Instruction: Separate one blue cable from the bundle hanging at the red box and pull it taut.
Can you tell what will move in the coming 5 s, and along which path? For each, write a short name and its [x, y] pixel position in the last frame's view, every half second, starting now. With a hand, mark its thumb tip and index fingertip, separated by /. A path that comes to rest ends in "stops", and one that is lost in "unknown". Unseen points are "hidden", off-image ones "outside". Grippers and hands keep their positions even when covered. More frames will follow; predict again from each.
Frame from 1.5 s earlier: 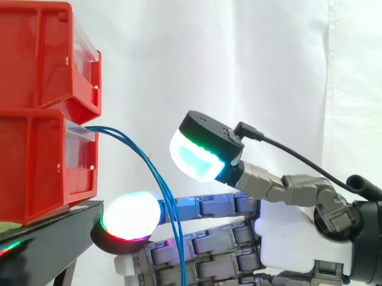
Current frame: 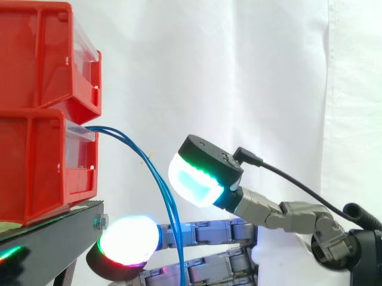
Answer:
blue cable with yellow tag: [161, 184] [161, 184] [161, 184] [177, 176] [188, 168] [195, 165] [210, 153] [216, 148] [219, 148] [222, 145] [224, 142]
blue cable bundle: [163, 182] [163, 182] [162, 182] [178, 173] [189, 166] [197, 163] [213, 153] [218, 148] [221, 148] [223, 145] [225, 142]
five-fingered robot hand: [180, 180]/[127, 234] [180, 169]/[133, 221] [181, 159]/[138, 208] [184, 130]/[150, 169] [185, 136]/[162, 162] [192, 147]/[168, 159] [203, 129]/[183, 150] [206, 128]/[195, 148] [214, 133]/[202, 151] [217, 132]/[206, 149] [219, 131]/[210, 147]

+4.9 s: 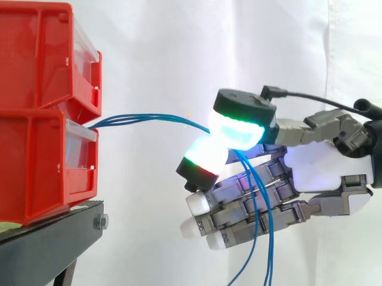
blue cable with yellow tag: [224, 142] [224, 140] [225, 137] [225, 135] [227, 137] [230, 140] [233, 144] [233, 143] [234, 142] [235, 141] [235, 137]
blue cable bundle: [226, 142] [225, 140] [224, 137] [223, 135] [223, 135] [223, 135] [183, 166] [170, 175] stops
five-fingered robot hand: [220, 131]/[210, 148] [218, 131]/[210, 144] [217, 131]/[209, 141] [216, 131]/[208, 138] [214, 125]/[208, 137] [212, 118]/[208, 136] [223, 137]/[207, 136] [216, 117]/[207, 136] [212, 114]/[208, 135] [211, 116]/[210, 136] [211, 111]/[211, 133]

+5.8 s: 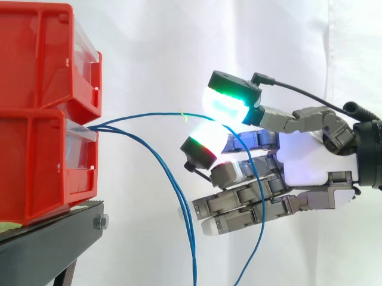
blue cable with yellow tag: [232, 131] [227, 140] [223, 148] [222, 153] [220, 156] stops
five-fingered robot hand: [213, 108]/[213, 130] [212, 119]/[211, 141] [211, 130]/[209, 152] [212, 136]/[211, 158] [214, 142]/[214, 164] stops

